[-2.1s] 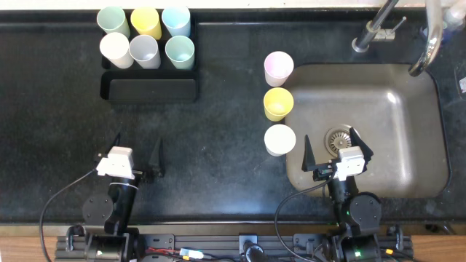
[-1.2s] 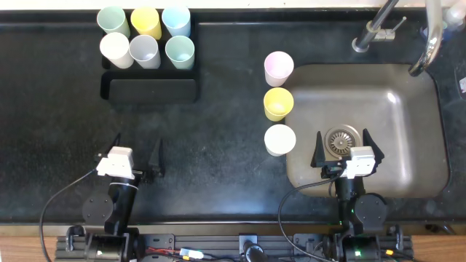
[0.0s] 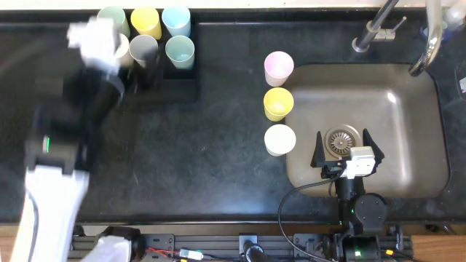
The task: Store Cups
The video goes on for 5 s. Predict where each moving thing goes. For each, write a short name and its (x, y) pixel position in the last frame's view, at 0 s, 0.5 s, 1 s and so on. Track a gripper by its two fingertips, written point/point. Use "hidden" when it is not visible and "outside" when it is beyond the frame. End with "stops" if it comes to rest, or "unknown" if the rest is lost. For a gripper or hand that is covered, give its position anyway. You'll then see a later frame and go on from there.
pink cup: (278, 68) (278, 68) (279, 69) (246, 51) (192, 21) (138, 25) (98, 71) (107, 76) (111, 77) (111, 80) hidden
left gripper: (116, 38)/(159, 49) (240, 39)/(277, 45) (265, 63)/(282, 66) (234, 48)/(240, 51) (176, 22)/(183, 24) (123, 27)/(129, 30) (89, 70)/(94, 73) (98, 75)/(103, 77) (100, 75)/(108, 78) (122, 55)/(144, 61) (200, 53)/(231, 59)

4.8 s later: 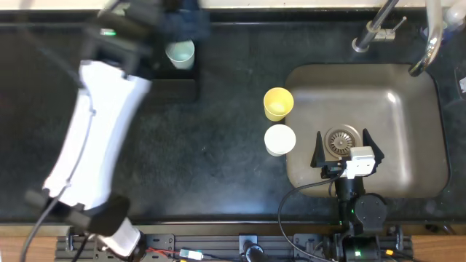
yellow cup: (278, 104) (278, 104) (279, 103) (253, 98) (186, 87) (133, 77) (137, 75) (142, 77) stops
left gripper: (160, 25)/(195, 32) (258, 95)/(285, 99) (265, 98)/(279, 100) (242, 96)/(248, 97) (176, 86)/(182, 88) (124, 78)/(129, 79) (128, 76)/(134, 77) (132, 77)/(138, 78) (130, 77)/(142, 79) (100, 52)/(129, 56) (71, 40)/(116, 46)

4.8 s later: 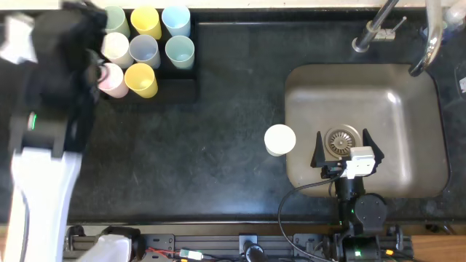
white cup: (280, 140) (280, 140) (280, 140) (280, 140) (280, 140) (280, 140) (280, 140) (280, 140) (280, 140) (280, 140) (270, 125)
left gripper: (62, 15)/(106, 22) (84, 79)/(130, 82) (102, 123)/(148, 124) (111, 131)/(154, 133) stops
right gripper: (319, 131)/(365, 129) (319, 131)/(365, 129) (319, 131)/(365, 129) (319, 131)/(365, 129) (319, 131)/(365, 129) (319, 131)/(365, 129) (317, 128)/(362, 126) (299, 132)/(321, 109) (286, 137)/(294, 111) (284, 135)/(287, 122) (276, 119)/(278, 112)

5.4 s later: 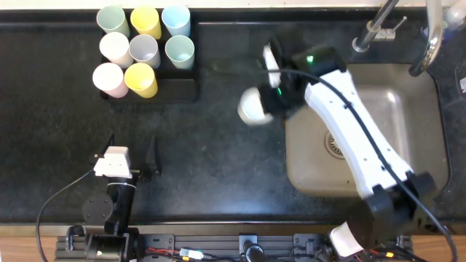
white cup: (256, 106) (216, 92) (183, 82) (182, 82) (178, 82) (175, 82) (172, 82) stops
right gripper: (264, 100)/(265, 94) (221, 88)/(223, 81) (187, 78)/(188, 71) (185, 79)/(187, 72) (191, 79)/(195, 69) (232, 83)/(246, 62) (273, 87)/(298, 55) (294, 99)/(327, 70) (302, 116)/(340, 99) (309, 132)/(353, 128) (309, 132)/(353, 128)

